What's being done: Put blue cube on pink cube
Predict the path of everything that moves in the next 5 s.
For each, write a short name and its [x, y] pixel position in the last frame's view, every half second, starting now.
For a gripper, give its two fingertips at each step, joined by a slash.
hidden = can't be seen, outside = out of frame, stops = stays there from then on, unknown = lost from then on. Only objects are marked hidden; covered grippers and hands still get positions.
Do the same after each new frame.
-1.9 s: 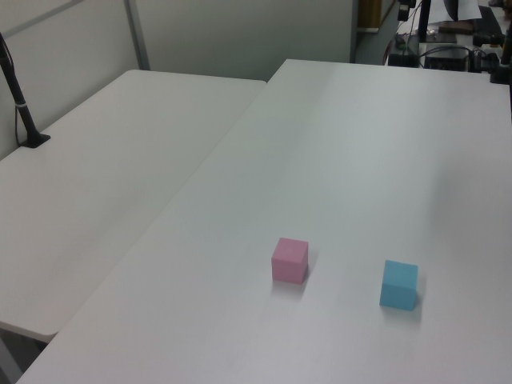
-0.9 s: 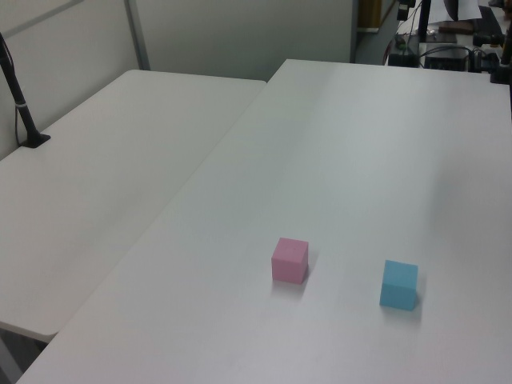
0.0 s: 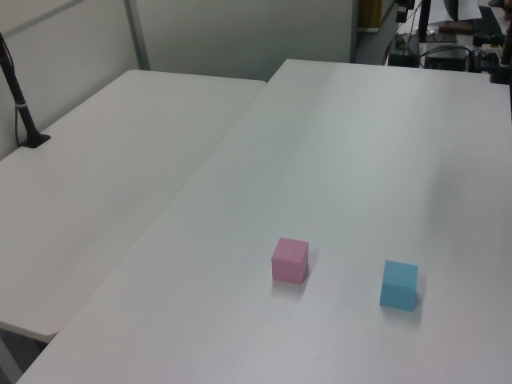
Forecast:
gripper: [410, 9]/[402, 22] [410, 9]/[402, 22] [406, 7]/[398, 20] [406, 8]/[397, 21] [403, 11]/[395, 25] [396, 21]/[389, 35] [393, 33]/[387, 47] [379, 103]/[371, 123] [401, 174]/[397, 201] [408, 217]/[404, 247] [414, 249]/[411, 281]

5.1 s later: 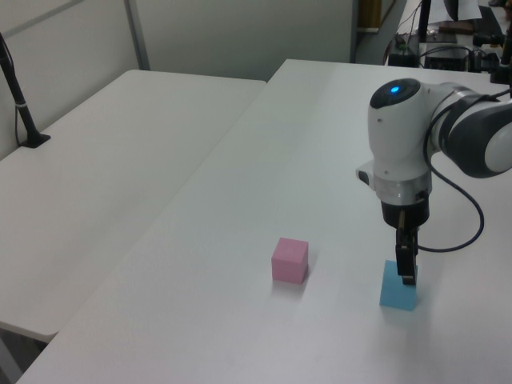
blue cube: [399, 285] [399, 285] [394, 268] [382, 231] [365, 194] [344, 185] [318, 207] [299, 222] [294, 233] [294, 238] [294, 238]
gripper: [413, 251]/[410, 283] [405, 261]/[401, 293] [404, 271]/[402, 293] [395, 230]/[390, 250] [371, 180]/[365, 197] [352, 172]/[346, 188] [328, 198]/[322, 215] [309, 215]/[302, 232] [304, 223]/[296, 240] [305, 228]/[297, 245] [306, 219]/[294, 246]

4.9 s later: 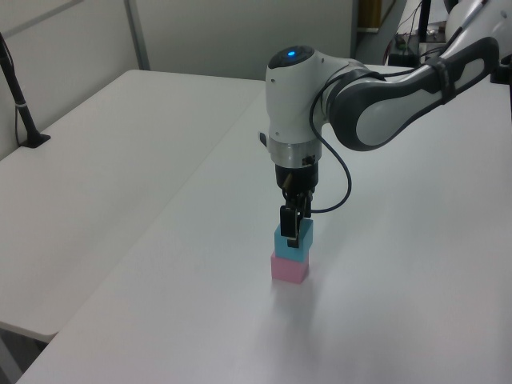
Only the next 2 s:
gripper: [306, 219]/[294, 246] [298, 195]/[284, 220] [331, 92]/[309, 106] [392, 33]/[371, 46] [399, 33]/[383, 47]

